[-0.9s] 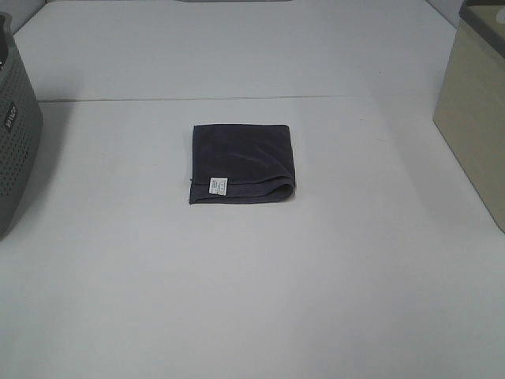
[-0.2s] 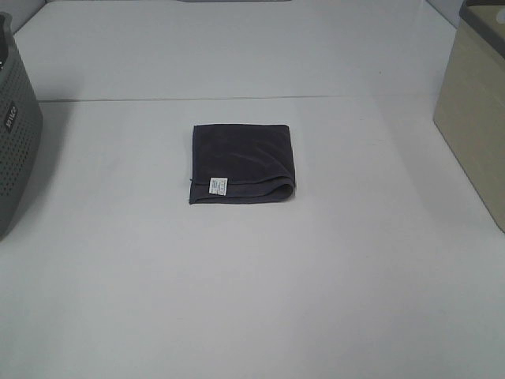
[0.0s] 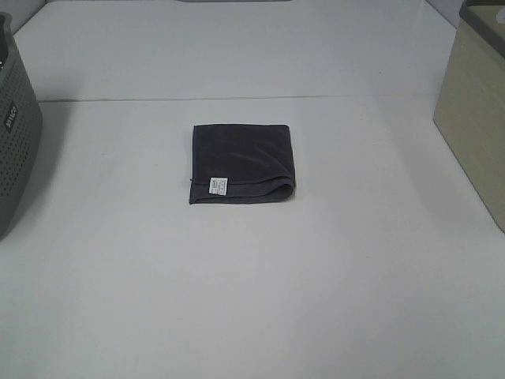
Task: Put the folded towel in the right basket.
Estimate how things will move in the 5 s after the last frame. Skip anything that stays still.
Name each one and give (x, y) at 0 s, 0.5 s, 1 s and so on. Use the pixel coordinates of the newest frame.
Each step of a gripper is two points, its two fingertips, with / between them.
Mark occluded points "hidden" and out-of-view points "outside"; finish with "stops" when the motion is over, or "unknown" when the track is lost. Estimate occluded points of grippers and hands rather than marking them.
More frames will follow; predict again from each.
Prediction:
black robot gripper: outside outside outside outside outside outside outside outside (333, 54)/(389, 84) (282, 115)/(328, 139) (265, 143)/(311, 163)

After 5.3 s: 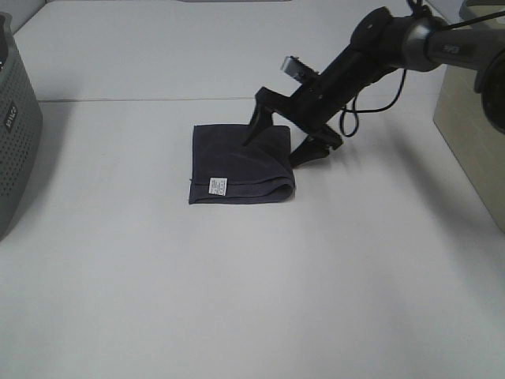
folded dark gray towel: (242, 163) (194, 165) (205, 145) (219, 132) hidden hidden hidden hidden hidden hidden hidden
black robot gripper: (245, 144)/(292, 165) (220, 161)/(231, 174) (224, 125)/(229, 132) (230, 98)/(237, 102) outside outside outside outside outside outside outside

